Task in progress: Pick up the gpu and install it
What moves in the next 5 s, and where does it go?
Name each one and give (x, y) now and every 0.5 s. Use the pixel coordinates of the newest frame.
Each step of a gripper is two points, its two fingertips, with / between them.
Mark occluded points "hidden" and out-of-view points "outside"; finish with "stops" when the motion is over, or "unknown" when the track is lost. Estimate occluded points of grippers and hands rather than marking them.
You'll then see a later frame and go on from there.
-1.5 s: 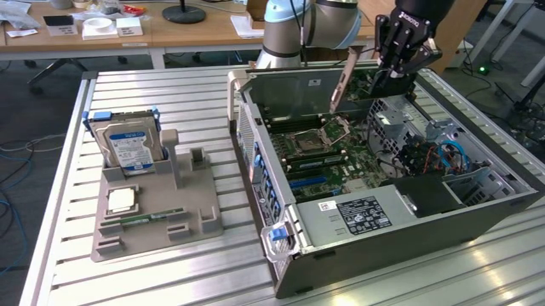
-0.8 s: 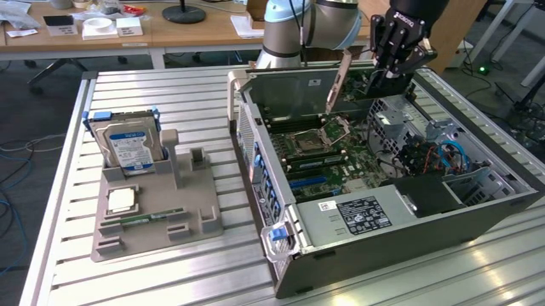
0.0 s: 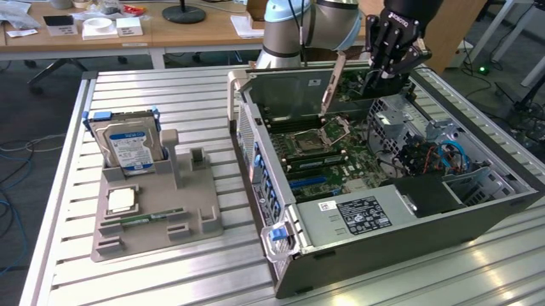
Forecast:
graphics card with metal bracket: (365, 82) (363, 83) (362, 84) (360, 85) (358, 86) (357, 88) (356, 90) (355, 92) stops
gripper: (371, 81)/(376, 87) (368, 82)/(373, 87) (365, 82)/(370, 87) (364, 83)/(369, 88) (363, 84)/(368, 90) (363, 86)/(368, 91) (363, 87)/(367, 92) (363, 90)/(367, 95) stops

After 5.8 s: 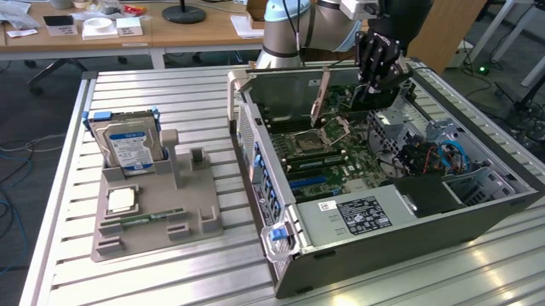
graphics card with metal bracket: (353, 97) (353, 97) (353, 98) (353, 98) (353, 99) (352, 100) (350, 105) (349, 106) (349, 106) (346, 107) (344, 107)
gripper: (361, 95)/(365, 101) (361, 96)/(365, 101) (361, 96)/(365, 102) (360, 97)/(365, 102) (360, 97)/(365, 102) (360, 97)/(365, 102) (357, 104)/(361, 110) (357, 104)/(361, 110) (357, 104)/(361, 110) (355, 104)/(359, 110) (352, 105)/(355, 110)

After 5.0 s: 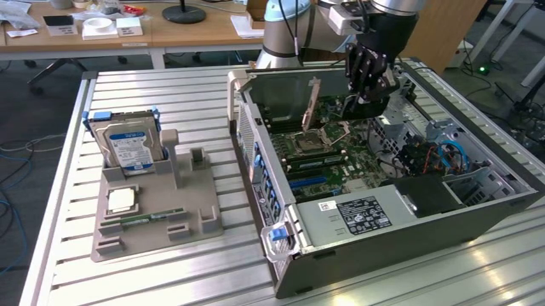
graphics card with metal bracket: (344, 107) (344, 107) (345, 108) (345, 110) (345, 111) (345, 111) (344, 112) (344, 115) stops
gripper: (352, 105)/(355, 110) (352, 105)/(355, 110) (353, 106)/(357, 112) (353, 107)/(357, 113) (353, 109)/(357, 114) (353, 109)/(357, 115) (353, 109)/(357, 115) (351, 113)/(355, 118) stops

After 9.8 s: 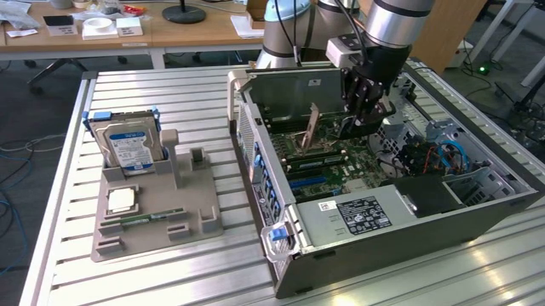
graphics card with metal bracket: (341, 128) (340, 130) (337, 132) (336, 133) (335, 135) (334, 136) (332, 137) (329, 139) (327, 141) stops
gripper: (348, 125)/(352, 131) (347, 127)/(351, 133) (344, 130)/(348, 135) (343, 131)/(347, 137) (343, 132)/(347, 138) (342, 133)/(346, 139) (339, 135)/(342, 141) (335, 138)/(338, 144) (334, 140)/(337, 146) stops

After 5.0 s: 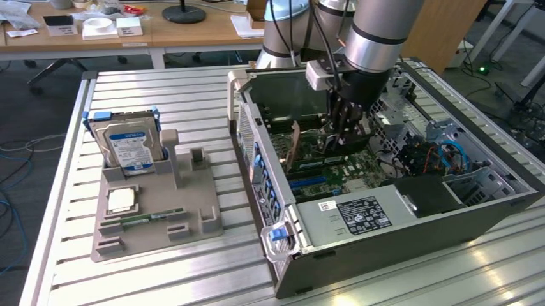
graphics card with metal bracket: (326, 144) (325, 146) (324, 147) (324, 148) (323, 150) (322, 152) (322, 153) (321, 155) stops
gripper: (333, 143)/(337, 149) (333, 144)/(336, 150) (332, 146)/(336, 152) (332, 146)/(335, 152) (330, 147)/(333, 153) (331, 150)/(334, 156) (330, 151)/(333, 157) (328, 153)/(331, 160) (327, 155)/(330, 162) stops

